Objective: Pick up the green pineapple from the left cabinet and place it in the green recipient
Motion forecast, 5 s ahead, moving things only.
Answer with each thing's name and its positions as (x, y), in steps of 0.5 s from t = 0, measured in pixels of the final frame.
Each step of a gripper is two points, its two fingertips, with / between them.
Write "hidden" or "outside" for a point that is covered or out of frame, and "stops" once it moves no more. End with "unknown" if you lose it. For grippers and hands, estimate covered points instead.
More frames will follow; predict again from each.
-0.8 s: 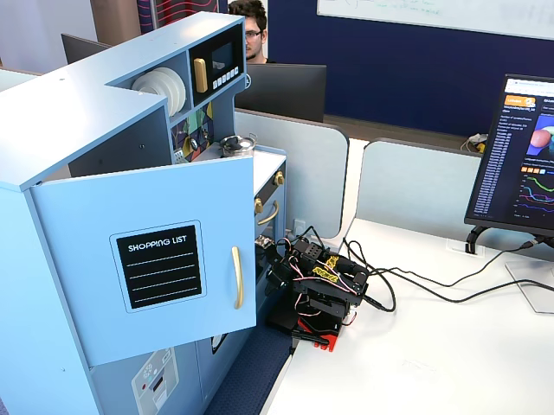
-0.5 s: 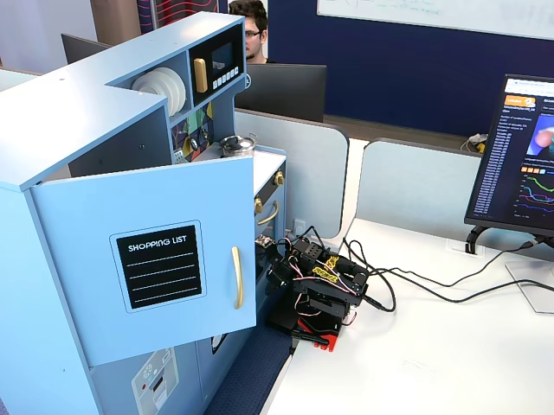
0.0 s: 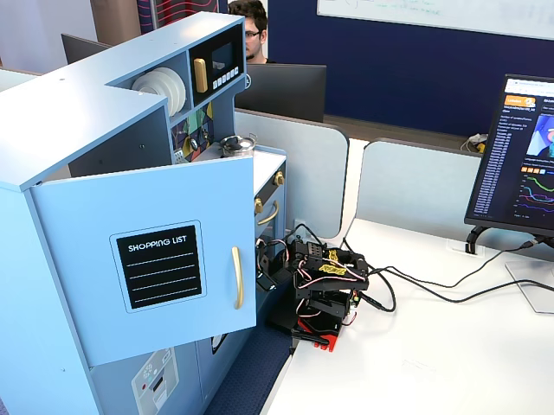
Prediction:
black robot gripper: (235, 285)/(232, 291) (225, 262)/(222, 276) (207, 251)/(203, 270) (190, 254)/(187, 274) (175, 260)/(171, 279) (163, 266)/(160, 279) (155, 265)/(153, 275) (166, 256)/(163, 266) (192, 235)/(189, 245) (214, 195)/(210, 205) (200, 173)/(194, 182)

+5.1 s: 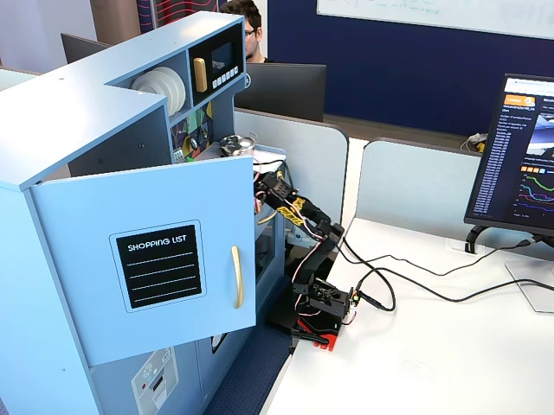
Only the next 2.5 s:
black robot gripper: (196, 169)/(190, 178) (191, 171)/(181, 181) (186, 173)/(173, 184) (199, 176)/(187, 188) (225, 238)/(218, 247) (242, 284)/(238, 289)

